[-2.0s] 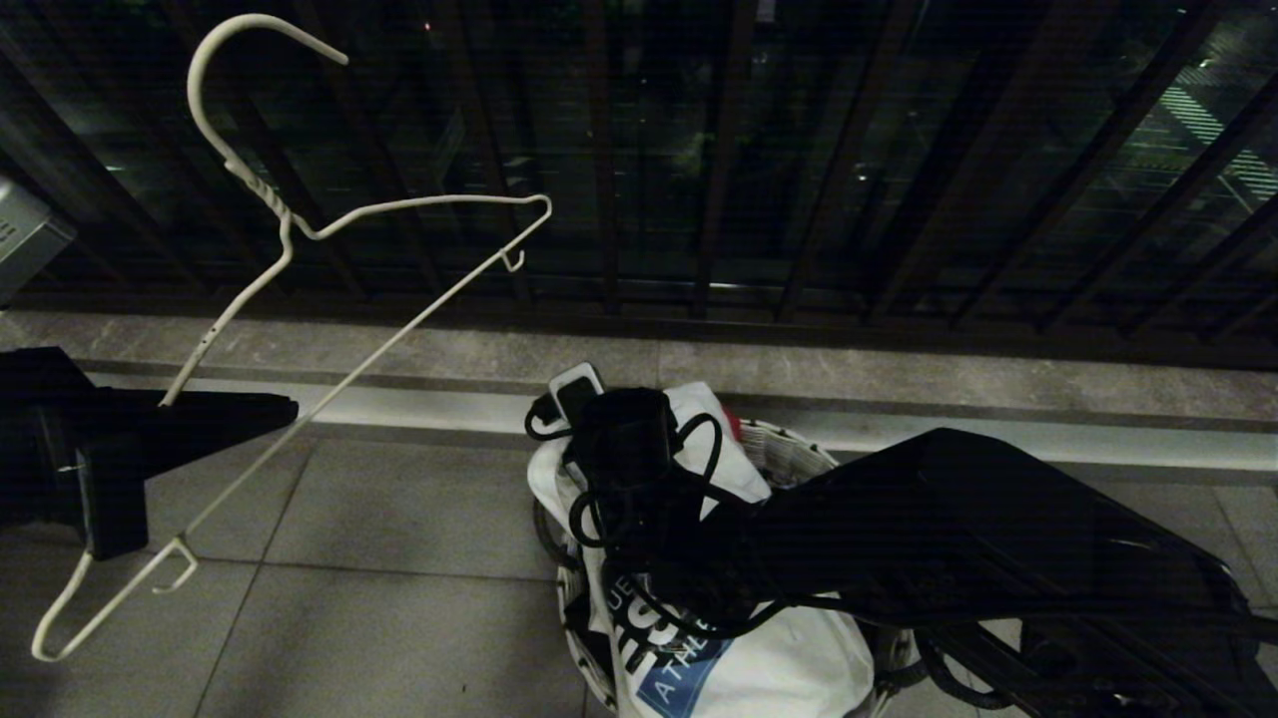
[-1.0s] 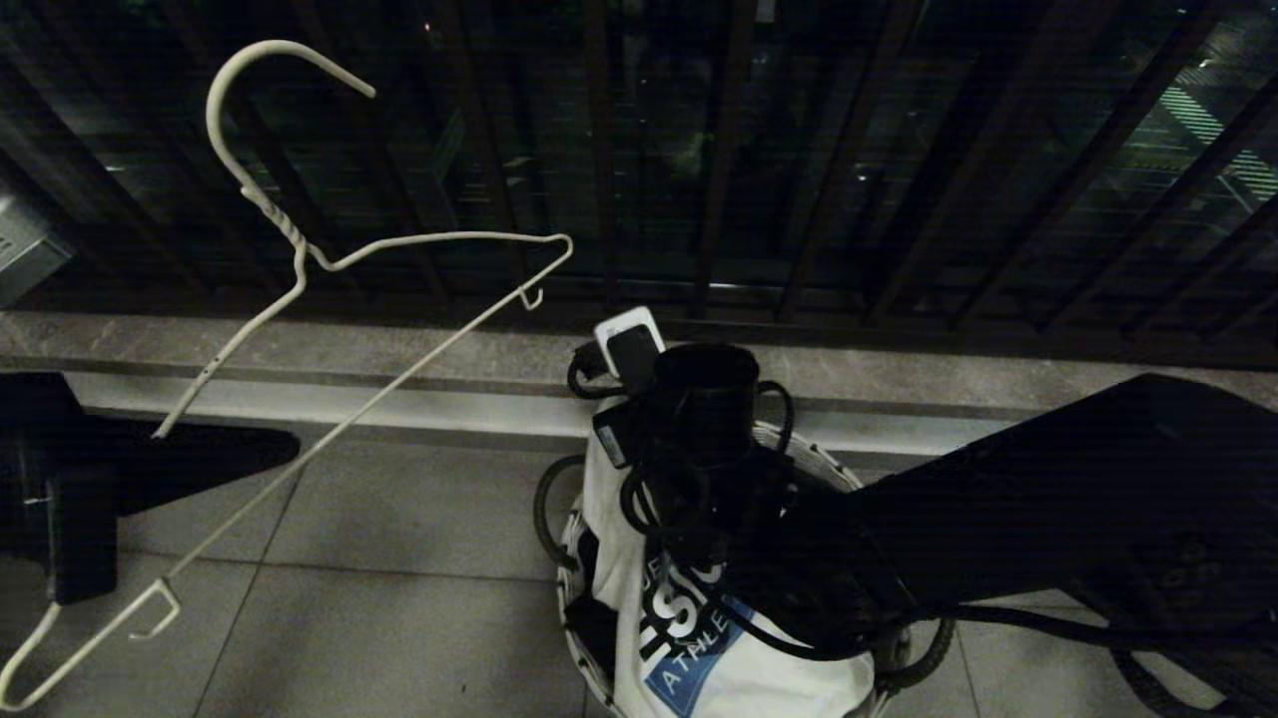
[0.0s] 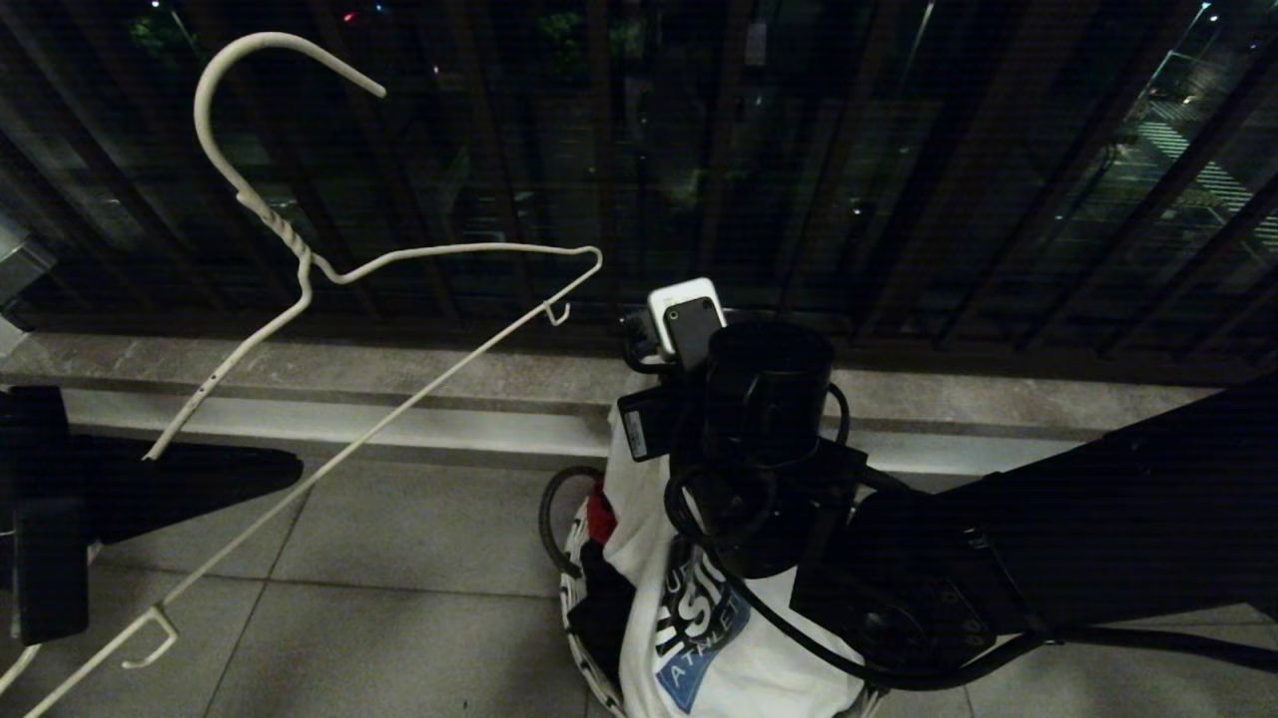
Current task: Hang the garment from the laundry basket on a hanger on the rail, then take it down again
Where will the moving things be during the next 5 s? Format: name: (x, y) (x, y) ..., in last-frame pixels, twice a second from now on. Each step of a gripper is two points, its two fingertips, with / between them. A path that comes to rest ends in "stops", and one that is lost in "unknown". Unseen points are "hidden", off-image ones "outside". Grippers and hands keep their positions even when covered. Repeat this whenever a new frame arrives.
white wire hanger: (300, 379) (295, 379) (294, 377) (312, 394) (326, 385) (337, 407) (335, 432) (360, 467) (406, 497) (446, 498) (480, 495)
white printed T-shirt: (733, 574) (731, 583) (727, 592) (718, 609) (707, 616) (710, 606) (715, 585) (715, 573) stops
robot's left gripper: (291, 457)/(296, 463) (286, 458)/(291, 463) (284, 458)/(288, 463) (302, 473)/(306, 479) (318, 459)/(322, 465) (318, 472)/(322, 477) (322, 480)/(327, 485) (313, 504)/(318, 510) (353, 558)/(357, 565) (393, 578)/(397, 586) (440, 548)/(445, 554)
robot's right gripper: (649, 367)/(652, 367) (651, 383)/(653, 383) (652, 392)/(655, 391) (660, 404)/(662, 403) (654, 425)/(656, 424) (664, 411)/(667, 410) (704, 366)/(706, 365) (691, 355)/(693, 354) (721, 388)/(723, 388) (710, 379)/(712, 378) (689, 374)/(692, 374)

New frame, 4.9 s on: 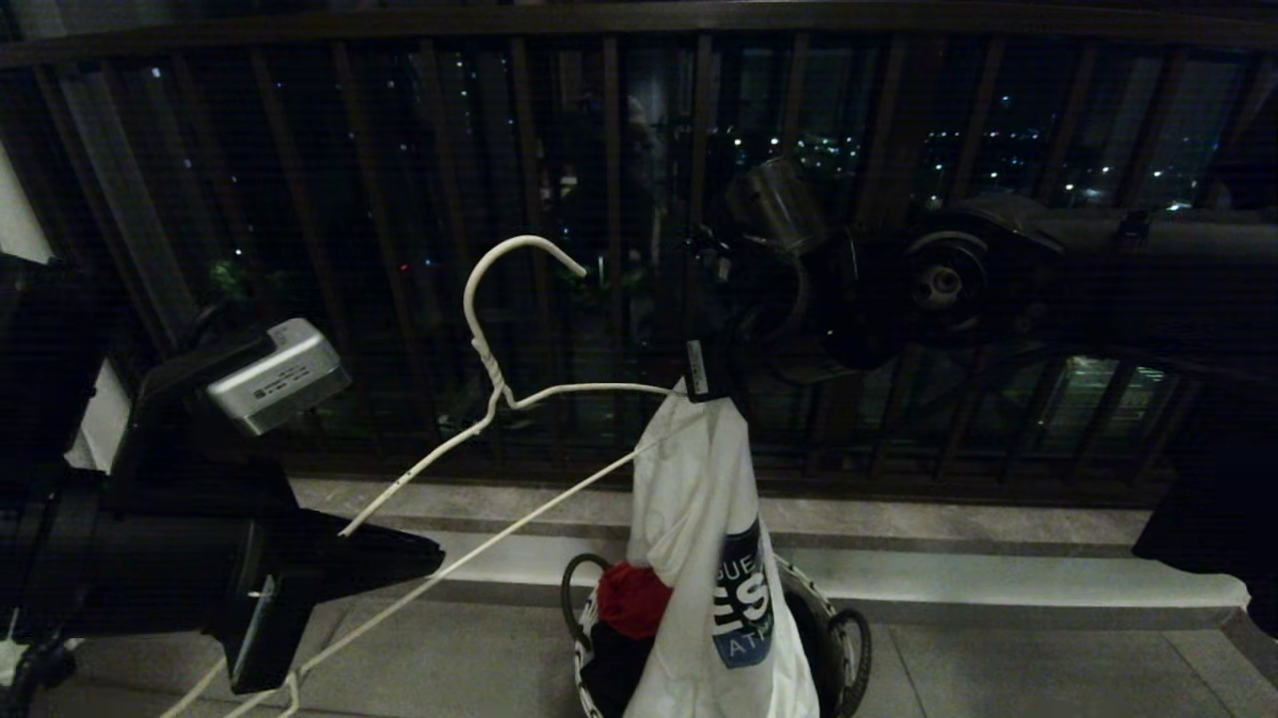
white wire hanger: (475, 499) (494, 483) (506, 462) (511, 458) (512, 419) (537, 418) (555, 406) (568, 387) (583, 362) (588, 353) (591, 346)
white printed T-shirt: (711, 570) (707, 568) (713, 558) (713, 554) (709, 546) (705, 542) (677, 530) (663, 511) (658, 495) (656, 480) (654, 465)
robot's left gripper: (434, 545)/(438, 551) (465, 529)/(470, 534) (489, 513)/(494, 515) (496, 494)/(503, 495) (483, 447)/(490, 448) (497, 445)/(504, 445) (518, 436)/(526, 437) (532, 416)/(540, 417) (563, 399)/(570, 400) (576, 377)/(582, 378) (578, 369)/(584, 370)
robot's right gripper: (701, 379)/(703, 379) (674, 369)/(677, 368) (678, 359)/(680, 359) (680, 350)/(682, 350) (683, 348)/(686, 348) (654, 357)/(657, 357) (594, 357)/(597, 357) (571, 353)/(575, 353) (581, 359)/(585, 359) (590, 346)/(593, 346) (580, 351)/(631, 345)

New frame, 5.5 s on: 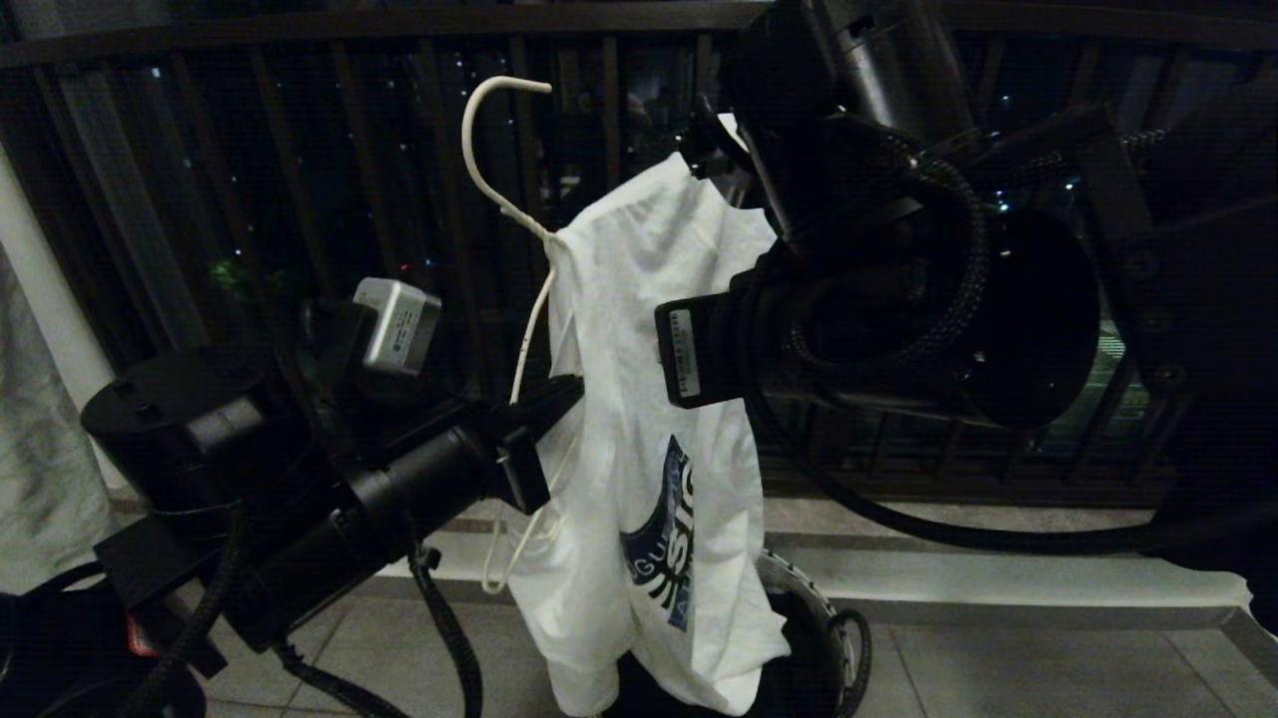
white wire hanger: (595, 339) (605, 366) (615, 393) (629, 427) (636, 466) (638, 514) (633, 510) (643, 509) (643, 488) (651, 429) (680, 360)
white printed T-shirt: (653, 449) (673, 467) (693, 484) (714, 508) (735, 528) (778, 564) (774, 557) (795, 563) (815, 558) (846, 551) (876, 538)
robot's left gripper: (571, 375)/(578, 377) (581, 430)/(586, 434) (581, 468)/(586, 474) (584, 517)/(588, 524) (581, 564)/(584, 573) (595, 625)/(597, 637) (588, 606)/(590, 618) (588, 589)/(591, 601) (581, 581)/(588, 612) (533, 478)/(562, 576) (368, 306)/(412, 364)
robot's right gripper: (656, 357)/(725, 343) (770, 319)/(772, 317) (737, 257)/(773, 217) (656, 326)/(726, 204) (718, 451)/(754, 287) (718, 502)/(741, 327) (711, 510)/(724, 358) (722, 437)/(724, 417) (716, 424)/(719, 404) (733, 401)/(734, 387) (765, 382)/(766, 372)

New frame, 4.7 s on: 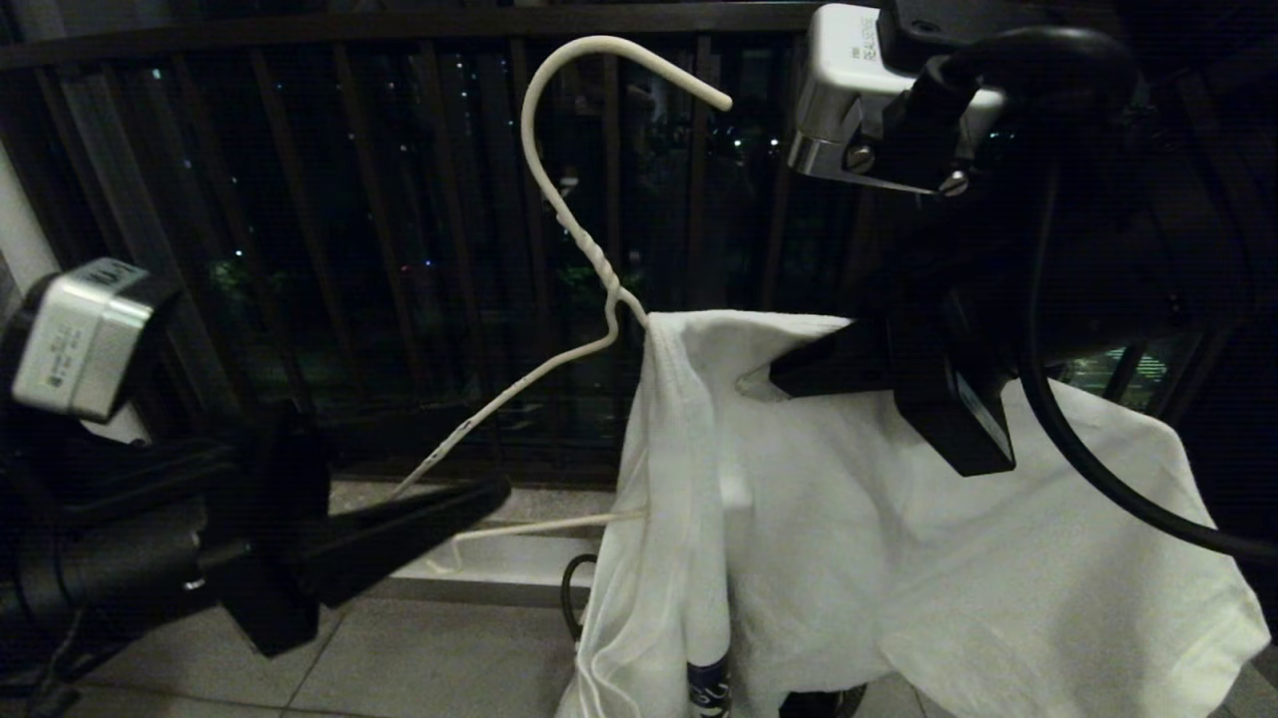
white wire hanger: (659, 383) (691, 348) (715, 299) (724, 290) (730, 285) (738, 279) (748, 273) (758, 267) (778, 264) (796, 268) (803, 271)
white printed T-shirt: (863, 548) (881, 532) (881, 499) (877, 487) (882, 483) (885, 479) (887, 475) (888, 470) (900, 470) (915, 476) (917, 482)
robot's left gripper: (466, 398)/(501, 477) (333, 273)/(373, 314) (356, 269)/(364, 266) (494, 454)/(497, 454) (577, 502)/(628, 504) (574, 480)/(658, 475) (577, 491)/(671, 487) (578, 469)/(617, 466) (569, 456)/(572, 456) (552, 449)/(556, 449) (541, 441)/(544, 440)
robot's right gripper: (743, 391)/(744, 380) (778, 366)/(779, 356) (790, 315)/(793, 308) (790, 303)/(793, 297) (797, 301)/(801, 294) (814, 308)/(817, 301) (836, 298)/(839, 292) (839, 296)/(842, 289) (860, 276)/(863, 269) (883, 275)/(886, 268) (891, 276)/(895, 269)

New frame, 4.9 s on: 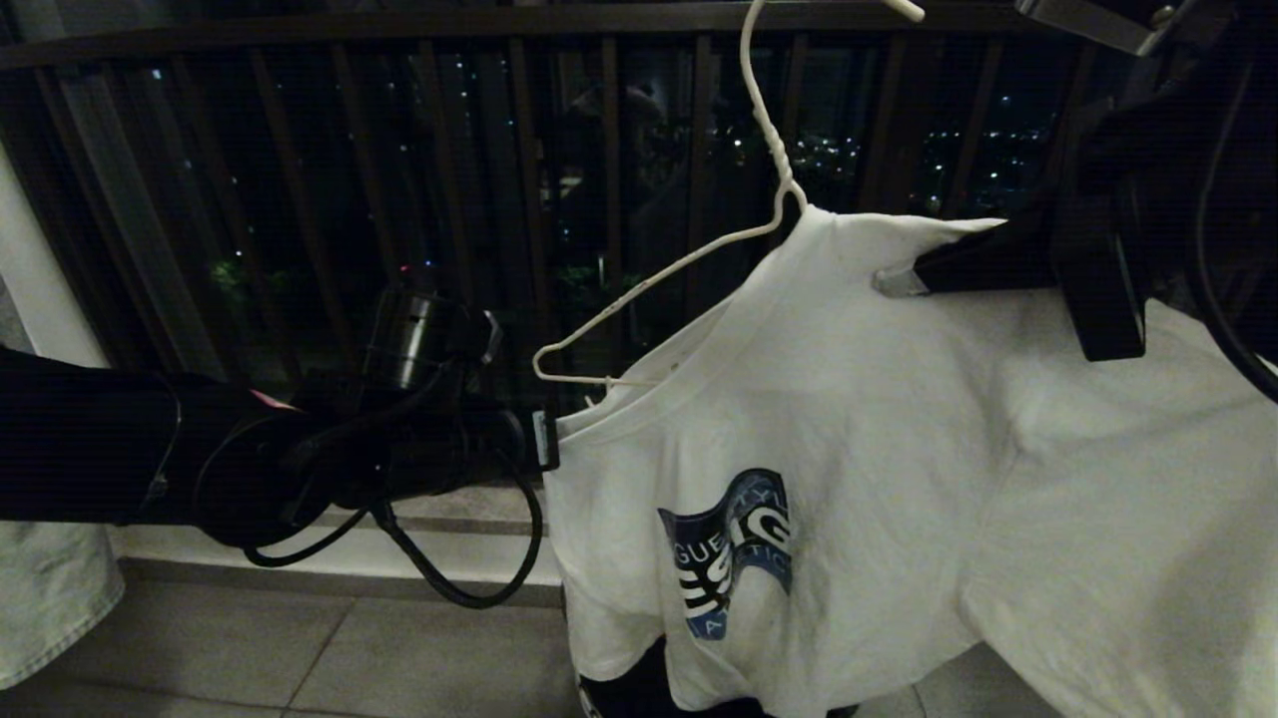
white wire hanger: (803, 271) (803, 271) (803, 269) (803, 267) (804, 264) (804, 245) (803, 213) (809, 203) (813, 205) (813, 256) (764, 329)
white printed T-shirt: (915, 483) (924, 479) (929, 480) (935, 482) (940, 482) (937, 473) (934, 456) (934, 453) (933, 455) (920, 488) (883, 535)
robot's left gripper: (540, 437)/(543, 437) (566, 471)/(569, 471) (590, 492)/(593, 492) (584, 467)/(587, 466) (579, 475)/(583, 475) (598, 489)/(601, 488) (593, 474)/(596, 474) (568, 443)/(570, 443) (565, 441)/(568, 441) (535, 405)/(537, 404) (522, 379)/(525, 378)
robot's right gripper: (891, 281)/(894, 274) (891, 272)/(893, 265) (872, 254)/(875, 247) (880, 252)/(883, 245) (890, 248)/(892, 241) (889, 236)/(892, 230) (897, 182)/(899, 178) (917, 166)/(917, 164) (929, 160)/(930, 157) (920, 226)/(921, 221) (864, 318)/(866, 314)

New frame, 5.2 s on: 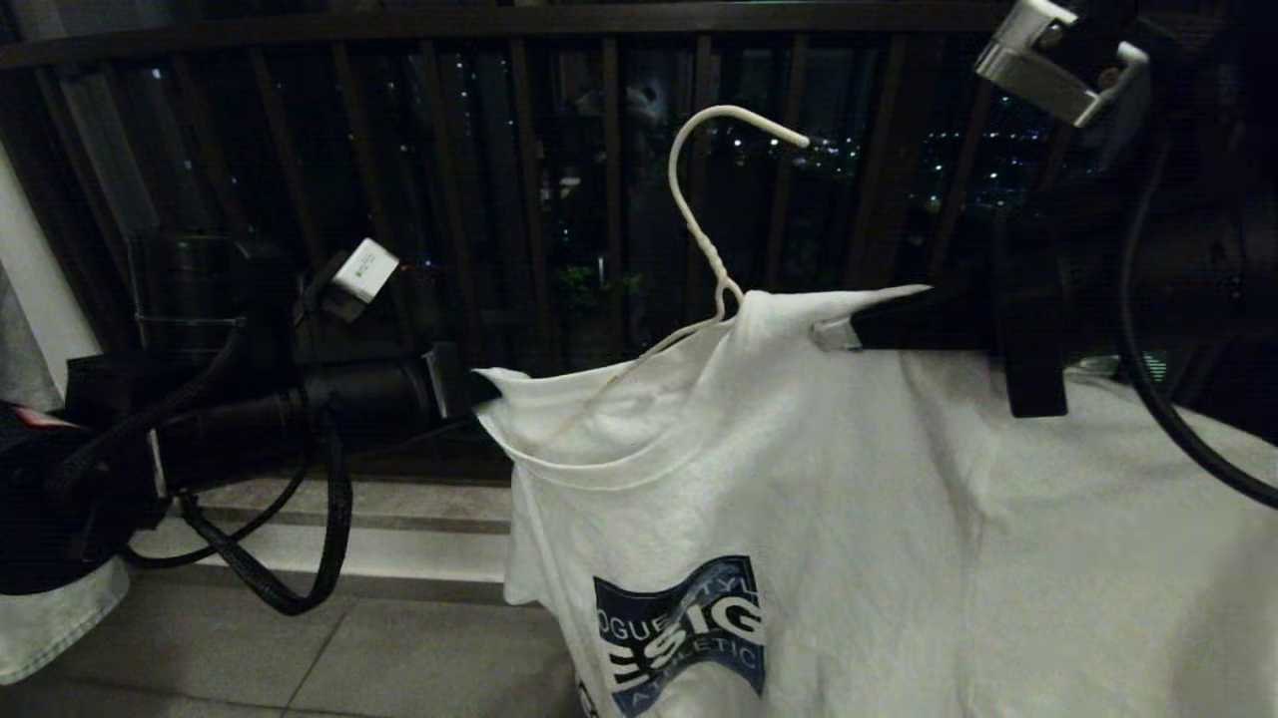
white wire hanger: (735, 359) (682, 344) (724, 333) (728, 345) (725, 361) (716, 369) (707, 377) (701, 384) (710, 388) (702, 384) (691, 381)
white printed T-shirt: (865, 554) (799, 530) (826, 527) (829, 532) (827, 538) (820, 543) (811, 548) (807, 554) (815, 558) (800, 554) (781, 550)
robot's left gripper: (520, 379)/(522, 377) (511, 316)/(514, 314) (500, 294)/(504, 293) (565, 281)/(569, 279) (668, 269)/(673, 268) (724, 287)/(730, 286) (695, 351)/(701, 350) (714, 370)/(720, 370) (674, 395)/(744, 395) (628, 398)/(750, 402) (540, 371)/(679, 367)
robot's right gripper: (819, 338)/(821, 334) (755, 332)/(758, 329) (810, 320)/(813, 317) (817, 340)/(821, 338) (806, 359)/(810, 358) (789, 355)/(792, 354) (776, 369)/(780, 368) (770, 376)/(773, 375) (770, 376)/(773, 375) (756, 378)/(758, 377) (742, 378)/(744, 378)

